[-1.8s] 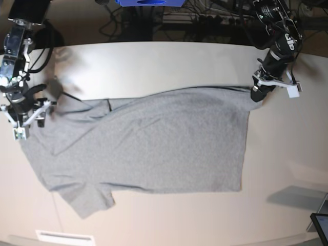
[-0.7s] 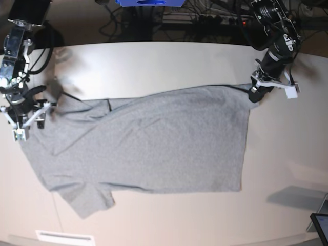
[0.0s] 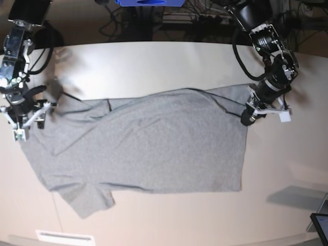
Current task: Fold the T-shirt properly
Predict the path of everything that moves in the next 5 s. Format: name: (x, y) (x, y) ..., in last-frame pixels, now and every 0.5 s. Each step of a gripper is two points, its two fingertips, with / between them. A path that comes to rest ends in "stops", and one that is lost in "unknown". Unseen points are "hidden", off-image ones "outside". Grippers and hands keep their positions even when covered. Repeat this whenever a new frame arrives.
robot's left gripper: (242, 123)/(242, 124) (246, 133)/(245, 133) (245, 138)/(245, 138) (248, 148)/(248, 148) (241, 159)/(240, 159) (245, 156)/(244, 156) (246, 153)/(245, 155) (250, 156)/(245, 162) (242, 146)/(236, 151) (242, 134)/(234, 137) (241, 132)/(234, 136)
robot's right gripper: (41, 127)/(29, 127) (41, 127)/(29, 127) (41, 127)/(29, 127) (42, 127)/(30, 127) (41, 128)/(30, 128) (42, 128)/(30, 128) (42, 128)/(31, 127) (42, 127)/(31, 126) (42, 128)/(30, 128) (48, 117)/(35, 116) (46, 93)/(36, 87)

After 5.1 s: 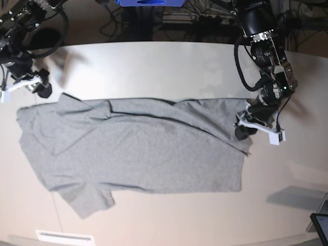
robot's left gripper: (242, 132)/(234, 136) (242, 132)/(234, 136) (244, 133)/(236, 136) (244, 133)/(236, 136) (244, 133)/(236, 136) (244, 133)/(236, 136) (243, 130)/(236, 133) (242, 125)/(235, 128) (249, 127)/(241, 130) (257, 116)/(249, 120) (258, 113)/(250, 116)
robot's right gripper: (47, 94)/(39, 87) (59, 91)/(53, 83) (66, 97)/(60, 90) (67, 100)/(61, 92) (64, 99)/(63, 97) (69, 103)/(69, 103) (64, 127)/(64, 127) (69, 151)/(69, 150) (70, 169)/(70, 169) (66, 185)/(66, 185) (57, 188)/(56, 188)

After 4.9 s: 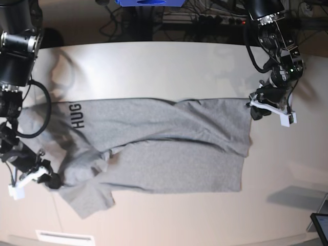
grey T-shirt: (136, 149) (136, 149) (136, 149) (136, 149) (136, 149) (136, 149) (136, 149) (136, 147) (136, 140) (138, 132) (136, 126)
robot's left gripper: (258, 113)/(250, 116) (258, 113)/(250, 116) (258, 113)/(250, 116) (258, 113)/(250, 116) (259, 122)/(251, 125) (239, 125)/(229, 125) (238, 124)/(228, 125) (237, 118)/(228, 119) (238, 106)/(228, 106) (245, 96)/(235, 95) (247, 92)/(237, 91)
robot's right gripper: (57, 187)/(57, 186) (60, 192)/(59, 191) (67, 188)/(66, 188) (64, 183)/(57, 182) (57, 162)/(47, 164) (57, 147)/(46, 150) (61, 132)/(46, 134) (58, 124)/(44, 126) (59, 114)/(45, 115) (60, 105)/(46, 107) (51, 98)/(36, 99)

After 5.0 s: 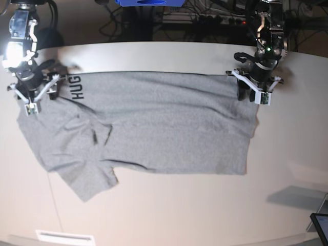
grey T-shirt: (136, 126) (140, 119) (144, 115) stops
robot's left gripper: (247, 92)/(237, 91) (247, 85)/(237, 83) (258, 79)/(248, 78) (265, 92)/(254, 91) (293, 114)/(278, 115) (303, 108)/(287, 109) (302, 108)/(286, 109) (301, 106)/(286, 108) (301, 106)/(286, 108) (301, 106)/(286, 108) (303, 112)/(288, 114)
robot's right gripper: (51, 98)/(36, 99) (51, 94)/(37, 95) (52, 92)/(38, 93) (51, 101)/(36, 103) (26, 144)/(11, 146) (32, 154)/(19, 154) (45, 154)/(37, 150) (47, 159)/(38, 155) (51, 153)/(43, 149) (58, 155)/(50, 150) (54, 149)/(54, 149)

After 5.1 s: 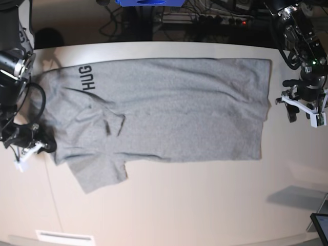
robot's left gripper: (303, 114)/(288, 117) (298, 125)/(282, 132) (286, 137)/(272, 144) (275, 145)/(262, 154) (267, 149)/(253, 158) (261, 149)/(248, 156) (258, 148)/(245, 155) (252, 148)/(239, 155) (250, 148)/(237, 154) (244, 147)/(241, 148) (240, 148)/(239, 148)

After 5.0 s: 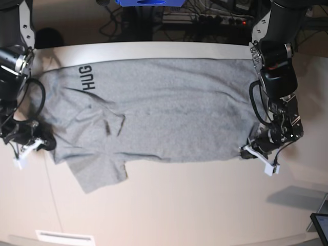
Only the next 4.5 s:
grey T-shirt: (145, 114) (143, 114) (143, 113) (144, 115) (145, 113) (142, 107) (141, 103) (139, 100) (138, 97) (138, 94)
robot's left gripper: (240, 148)/(239, 148) (243, 147)/(242, 147) (253, 137)/(252, 137) (259, 145)/(258, 145) (261, 140)/(260, 140) (259, 130)/(258, 129) (255, 114)/(254, 114) (240, 100)/(239, 99) (245, 94)/(244, 94) (242, 84)/(242, 84)
robot's right gripper: (53, 147)/(53, 147) (47, 158)/(47, 158) (43, 161)/(42, 161) (41, 162)/(41, 162) (39, 162)/(38, 162) (28, 152)/(27, 152) (27, 143)/(26, 143) (28, 125)/(27, 125) (30, 116)/(30, 116) (32, 114)/(32, 114)

